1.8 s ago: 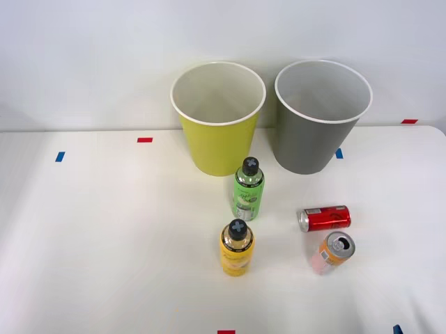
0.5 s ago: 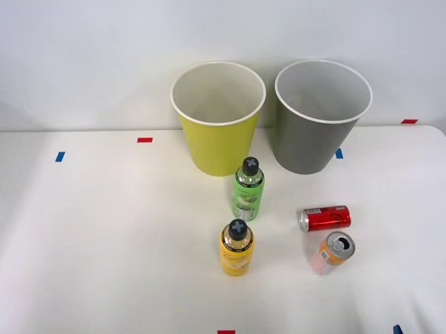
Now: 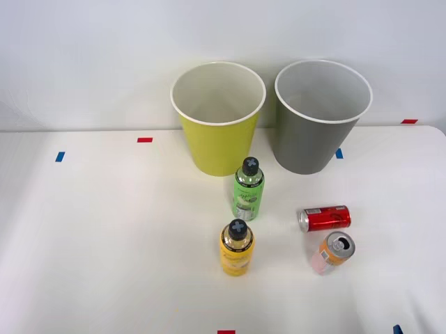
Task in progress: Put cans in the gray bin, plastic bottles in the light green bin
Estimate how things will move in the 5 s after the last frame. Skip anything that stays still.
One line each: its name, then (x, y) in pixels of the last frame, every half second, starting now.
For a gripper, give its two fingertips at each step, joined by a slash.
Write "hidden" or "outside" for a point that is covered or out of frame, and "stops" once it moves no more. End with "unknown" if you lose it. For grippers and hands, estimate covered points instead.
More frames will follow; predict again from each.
robot's right gripper: (401, 329)/outside (401, 329)/outside (400, 329)/outside (389, 324)/(445, 321) (365, 300)/(418, 299) (340, 280)/(388, 273) (321, 256)/(367, 248) (311, 246)/(356, 237) (306, 237)/(349, 229) (316, 235)/(339, 231) (328, 232)/(329, 232)

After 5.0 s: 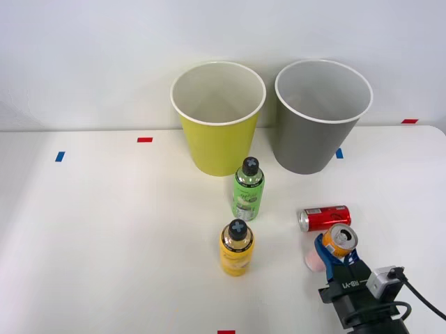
orange and pink can: (332, 247) (336, 220) (347, 167) (353, 113) (353, 68) (341, 45) (340, 46) (301, 118) hidden hidden hidden
robot's right gripper: (328, 232)/(329, 232) (334, 204)/(335, 204) (346, 146)/(347, 146) (347, 92)/(348, 92) (356, 45)/(357, 45) (340, 26)/(341, 26) (334, 30)/(345, 30) (312, 34)/(354, 33) (329, 45)/(373, 43) (368, 113)/(414, 117) (407, 197)/outside

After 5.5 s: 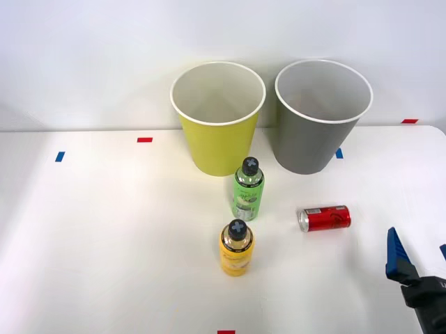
robot's right gripper: (397, 228)/(443, 245) (390, 250)/(445, 260) (371, 259)/(427, 267) (353, 264)/(407, 266) (346, 291)/(397, 290) (321, 310)/(369, 309) (327, 321)/(374, 319) (330, 320)/(380, 315) (337, 323)/(391, 317) stops

